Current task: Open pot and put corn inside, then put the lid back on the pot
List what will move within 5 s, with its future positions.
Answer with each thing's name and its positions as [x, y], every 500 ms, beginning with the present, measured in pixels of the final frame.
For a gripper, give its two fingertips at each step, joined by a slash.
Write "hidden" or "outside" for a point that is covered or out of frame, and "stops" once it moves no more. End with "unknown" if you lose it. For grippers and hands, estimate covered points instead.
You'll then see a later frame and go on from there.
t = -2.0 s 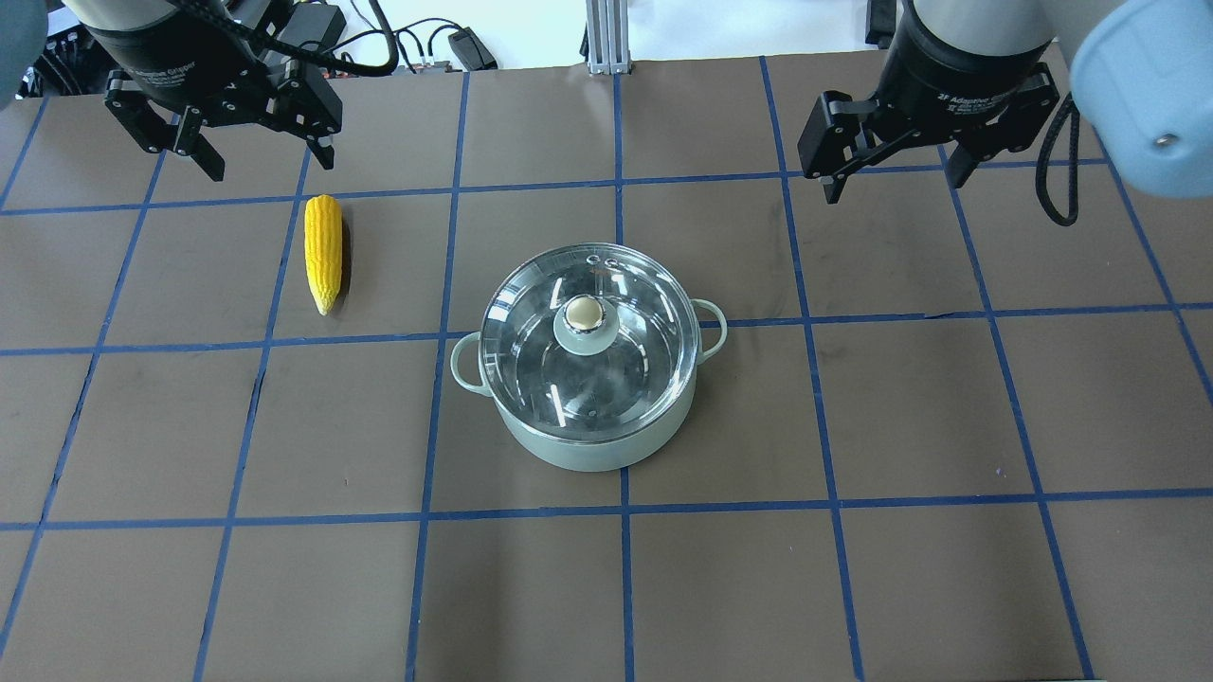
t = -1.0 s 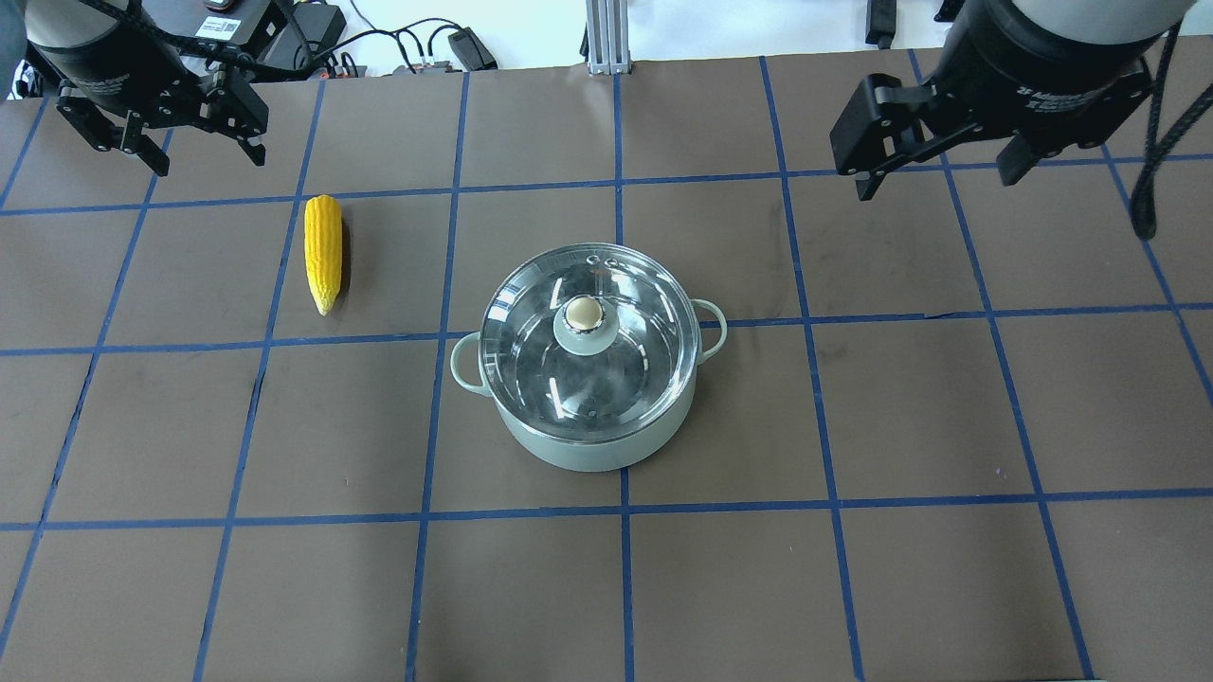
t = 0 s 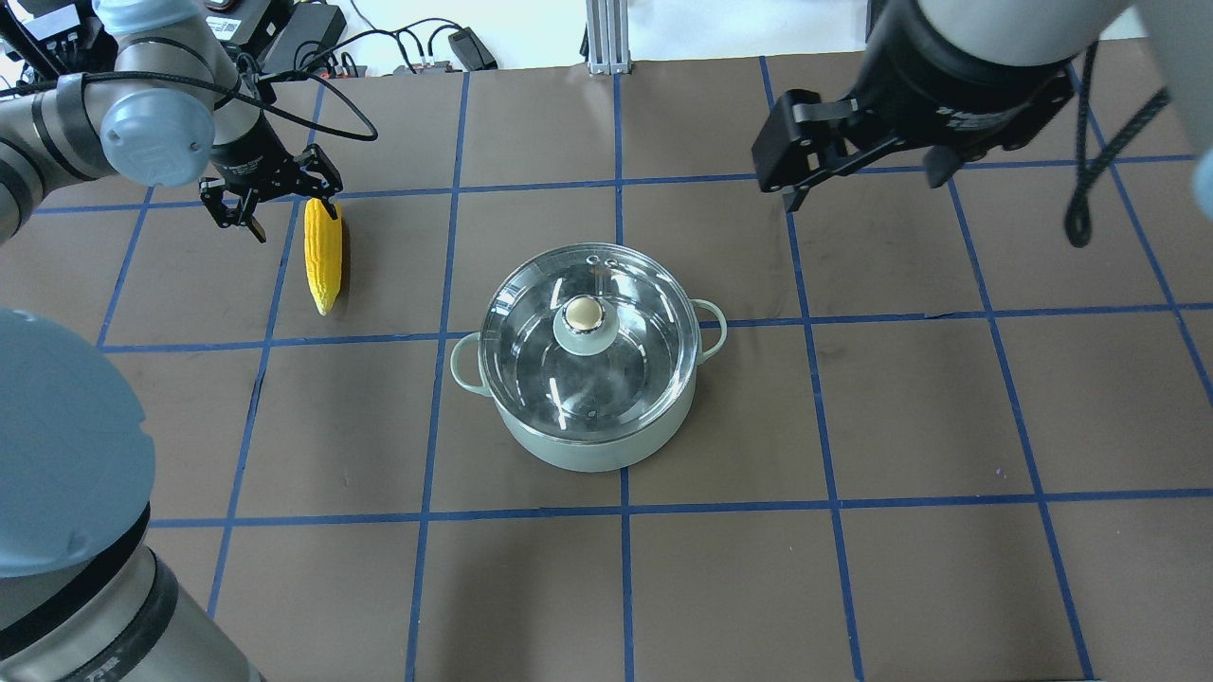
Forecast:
yellow corn cob: [324, 252] [324, 252] [323, 253] [313, 243] [282, 211] [255, 192] [256, 187] [288, 179] [343, 174] [507, 235] [549, 305]
glass pot lid with knob: [589, 337] [589, 337] [589, 337] [589, 337] [589, 337] [589, 337] [597, 331] [657, 284] [740, 230] [898, 204] [933, 207]
robot's left gripper: [268, 237]/[333, 216] [293, 259]/[353, 239] [304, 264]/[357, 247] [305, 246]/[335, 237] [273, 207]/[297, 199] [248, 188]/[274, 179] [244, 182]/[271, 173] [256, 175]/[283, 166] [335, 161]/[363, 153] [499, 219]/[528, 211] [557, 313]/[585, 305]
robot's right gripper: [792, 199]/[920, 180] [678, 186]/[777, 176] [592, 231]/[680, 236] [547, 278]/[630, 287] [541, 304]/[622, 312] [551, 311]/[616, 316] [561, 312]/[603, 316] [576, 271]/[620, 275] [711, 197]/[759, 197] [876, 170]/[924, 166] [934, 175]/[981, 169]

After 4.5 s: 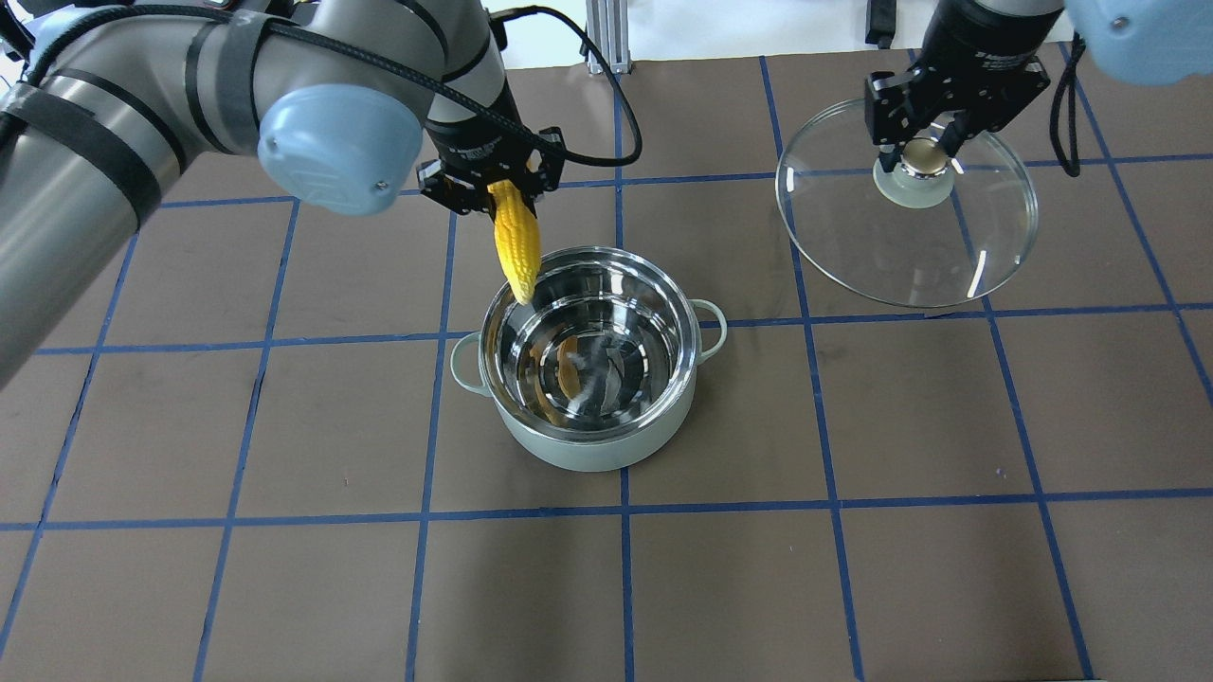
yellow corn cob: [516, 239] [551, 308] [577, 359] [582, 360] [588, 356] [595, 355] stops
glass pot lid with knob: [906, 203] [935, 207] [957, 212] [964, 219] [967, 227] [967, 227] [887, 238] [757, 255] [627, 272] [586, 306] [579, 326]
robot's left gripper: [506, 225]/[535, 216] [558, 316]/[586, 308] [564, 347]/[595, 339] [542, 343]/[610, 325] [510, 295]/[588, 278] [355, 169]/[440, 155] [221, 114]/[320, 115] [229, 127]/[327, 128] [248, 154]/[343, 150] stops
robot's right gripper: [883, 170]/[931, 166] [935, 175]/[981, 169] [934, 181]/[981, 175] [942, 185]/[988, 180] [943, 197]/[990, 192] [944, 199]/[990, 193] [930, 189]/[977, 185] [780, 195]/[828, 195] [612, 232]/[657, 234] [555, 270]/[598, 274] [553, 290]/[596, 294]

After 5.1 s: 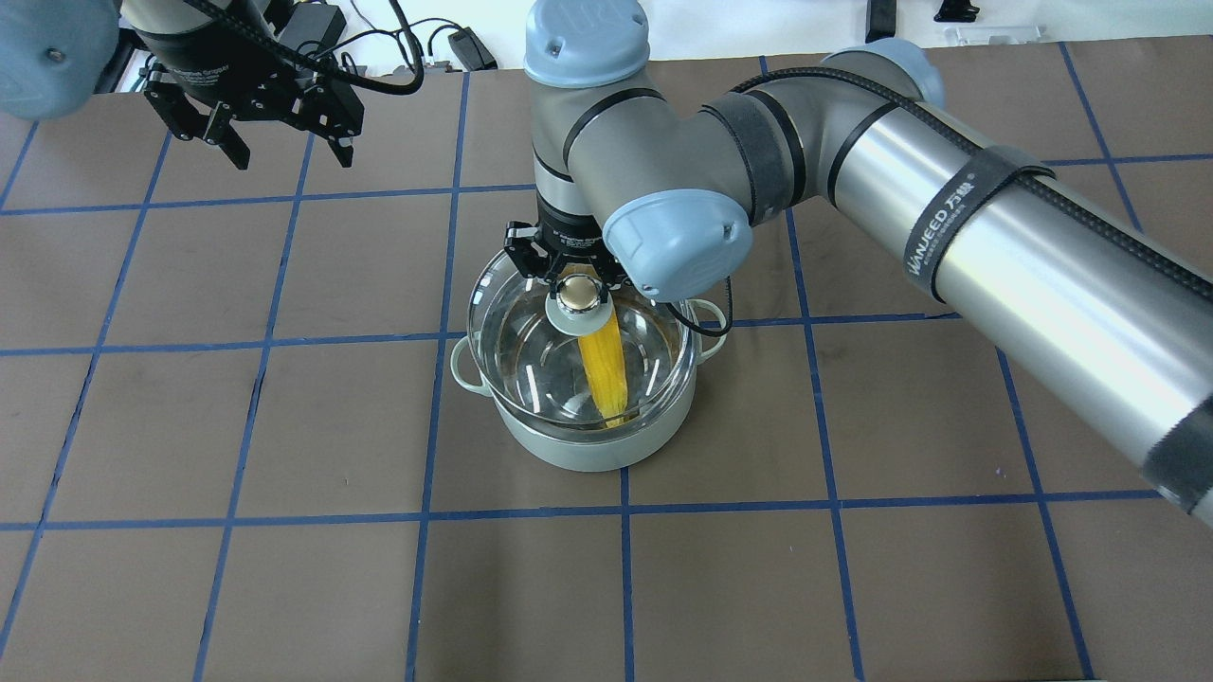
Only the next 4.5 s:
robot's right gripper: [554, 294]/[597, 298] [558, 303]/[601, 307] [561, 308]/[604, 312] [564, 308]/[606, 312] [556, 301]/[624, 306] [628, 250]/[715, 241] [787, 199]/[882, 174] [822, 182]/[921, 155] stops

